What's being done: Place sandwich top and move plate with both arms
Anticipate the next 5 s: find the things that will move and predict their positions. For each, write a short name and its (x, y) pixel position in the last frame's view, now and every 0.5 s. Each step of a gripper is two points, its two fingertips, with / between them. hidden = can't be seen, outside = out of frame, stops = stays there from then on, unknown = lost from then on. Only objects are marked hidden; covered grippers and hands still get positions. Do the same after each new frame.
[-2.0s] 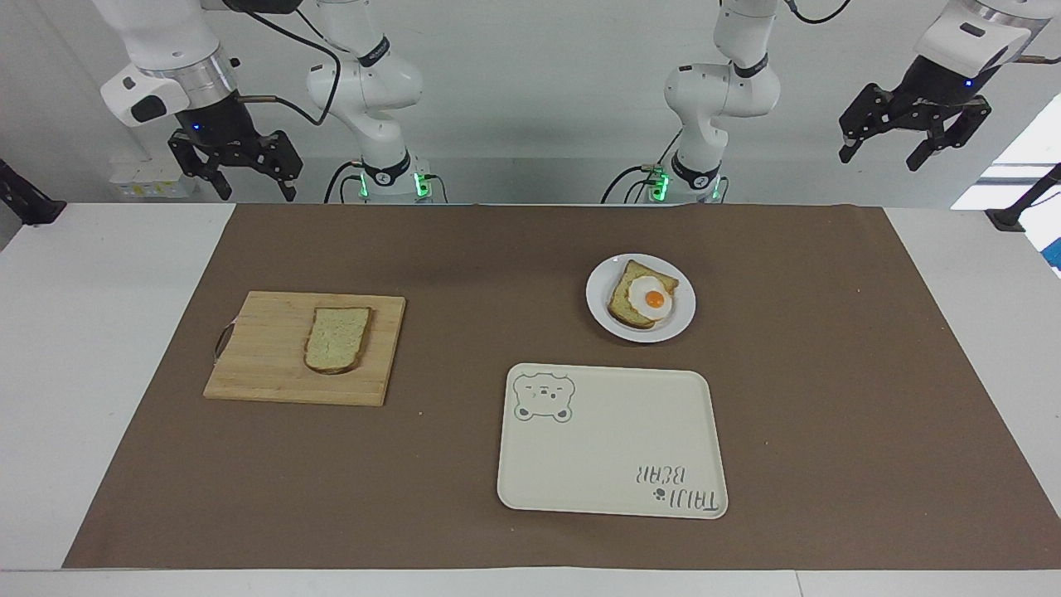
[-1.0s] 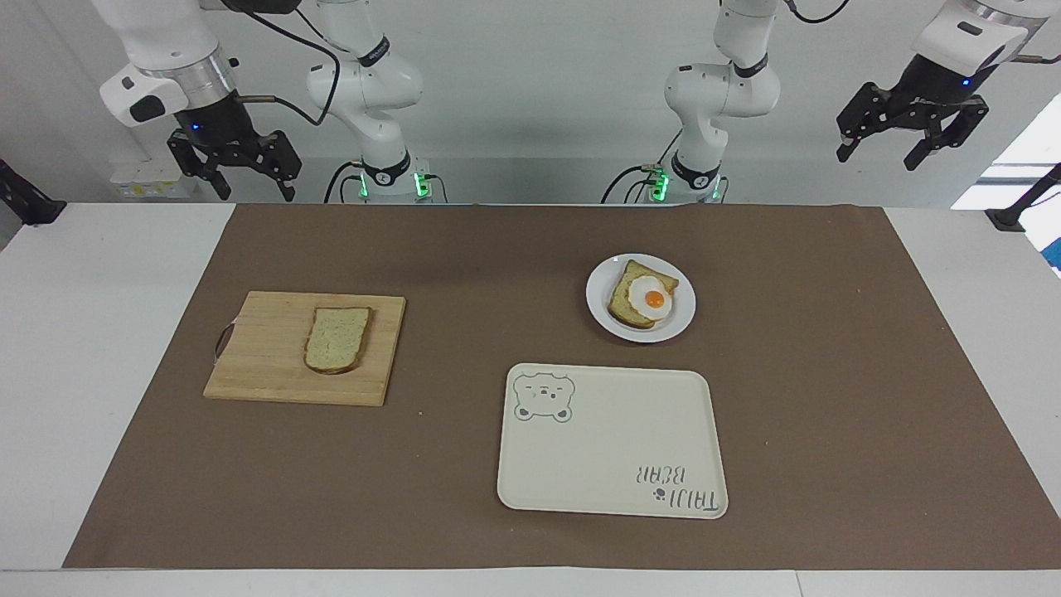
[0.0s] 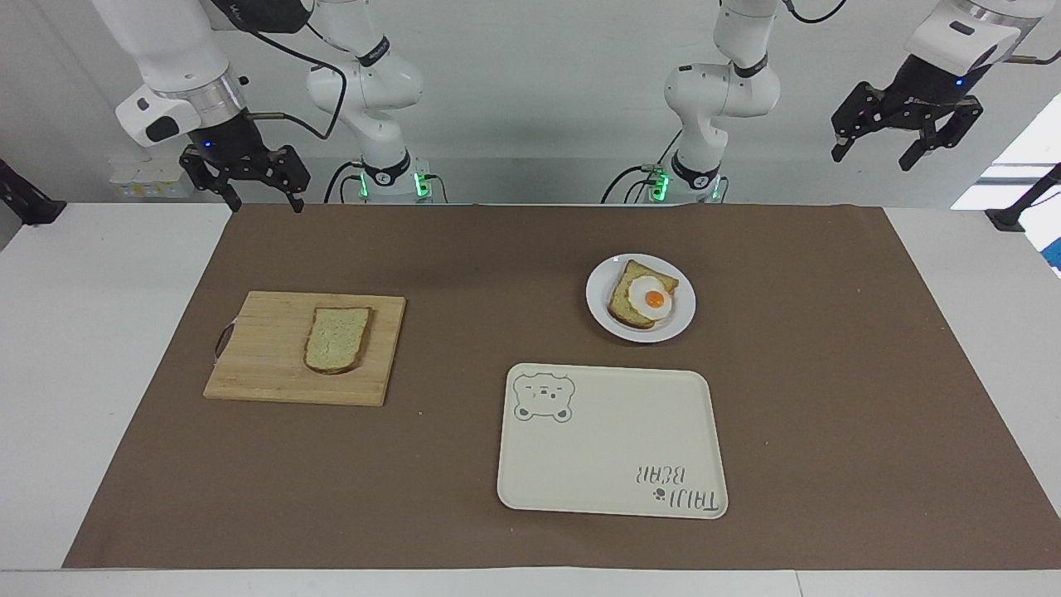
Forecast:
robot's right gripper: (239, 207)/(297, 208) (253, 230)/(309, 229) (265, 254)/(319, 254) (275, 272)/(326, 272) (275, 288)/(324, 289) (280, 309)/(328, 309) (277, 330)/(323, 329) (286, 334)/(330, 332) (291, 333)/(332, 331) (301, 334)/(330, 333) (315, 336)/(324, 336)

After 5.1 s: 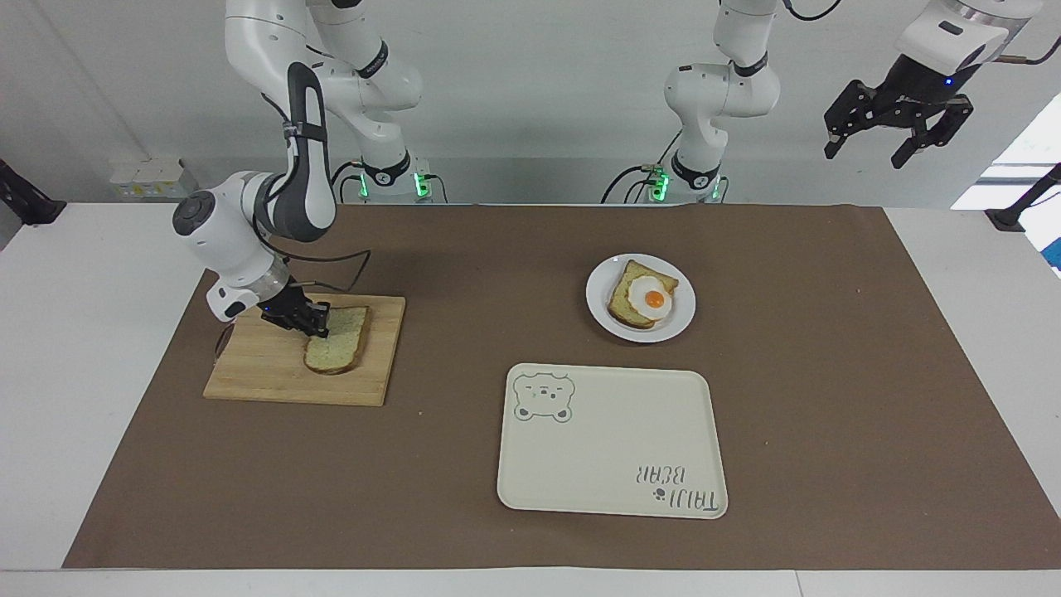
plain bread slice: (337, 338) (339, 332) (366, 318) (456, 301) (550, 283) (607, 281) (629, 285) stops
robot's right gripper: (315, 336)/(324, 336) (317, 329)/(320, 329) (333, 314)/(337, 313) (436, 292)/(440, 292) (531, 276)/(535, 276) (586, 274)/(590, 274) (609, 279)/(612, 278) (615, 283)/(618, 282) (595, 287)/(628, 282) (546, 296)/(590, 291) (462, 289)/(512, 284)

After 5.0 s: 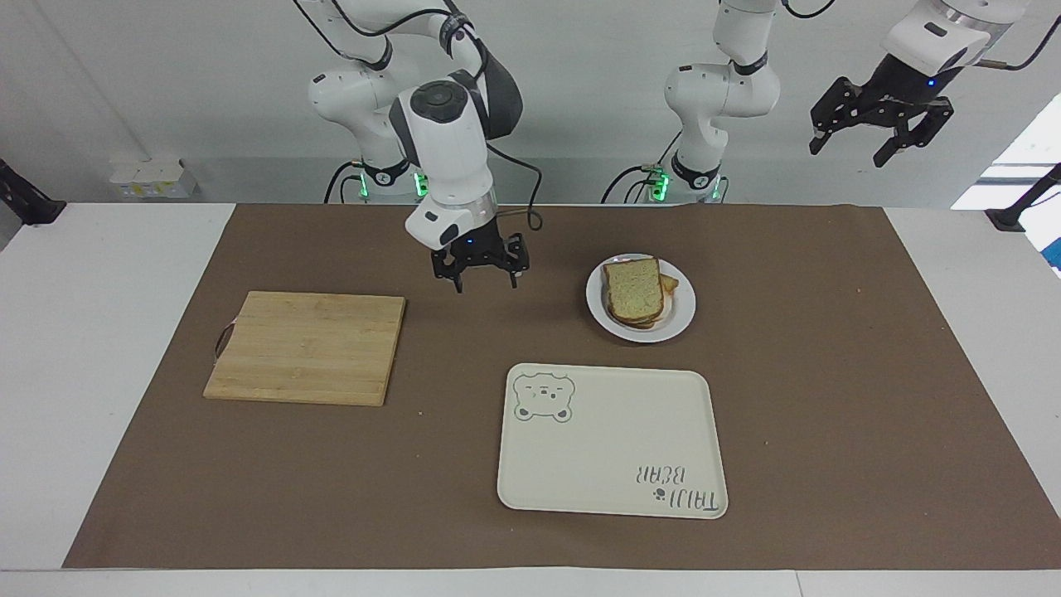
plain bread slice: (633, 289) (633, 289) (633, 289) (633, 289) (633, 289) (633, 289) (633, 288) (629, 287) (625, 284) (628, 299) (628, 356)
white round plate: (640, 297) (640, 297) (640, 297) (640, 297) (640, 297) (640, 297) (640, 297) (637, 295) (633, 292) (638, 307) (639, 364)
toast with fried egg: (643, 295) (643, 295) (643, 295) (643, 295) (643, 295) (643, 295) (643, 295) (639, 294) (635, 289) (639, 303) (640, 359)
robot's left gripper: (817, 150)/(877, 161) (778, 185)/(828, 199) (731, 244)/(772, 261) (701, 277)/(733, 295) (689, 296)/(713, 311) (684, 302)/(705, 316) (681, 302)/(698, 314) (674, 299)/(679, 303) (672, 294)/(673, 296) (682, 301)/(683, 303) (689, 357)/(691, 358)
robot's right gripper: (464, 289)/(514, 285) (378, 272)/(433, 266) (340, 239)/(397, 234) (295, 221)/(352, 221) (258, 210)/(311, 210) (230, 205)/(282, 207) (212, 189)/(271, 191) (222, 187)/(283, 189) stops

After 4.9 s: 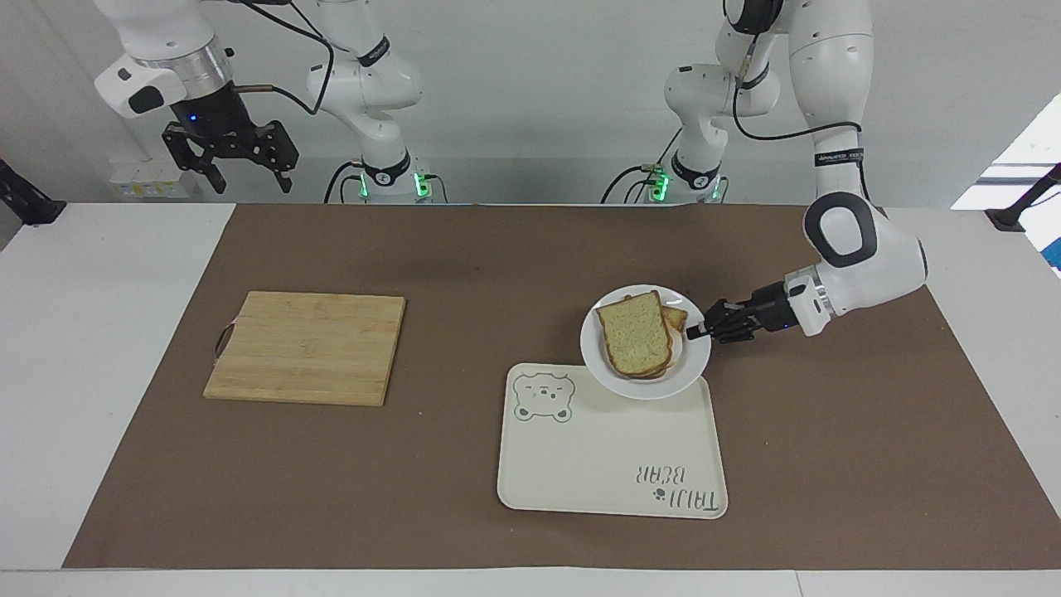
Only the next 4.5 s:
plain bread slice: (635, 333) (613, 407) (606, 425) stops
white round plate: (645, 342) (626, 415) (617, 433) stops
toast with fried egg: (647, 337) (626, 408) (617, 426) (610, 431) stops
robot's left gripper: (689, 337)/(691, 339) (672, 404)/(674, 405) (663, 421)/(665, 422) (656, 422)/(664, 424) (677, 405)/(715, 418) (743, 367)/(796, 382) (825, 284)/(890, 295) (855, 195)/(920, 204) (865, 153)/(928, 162) (859, 156)/(920, 163)

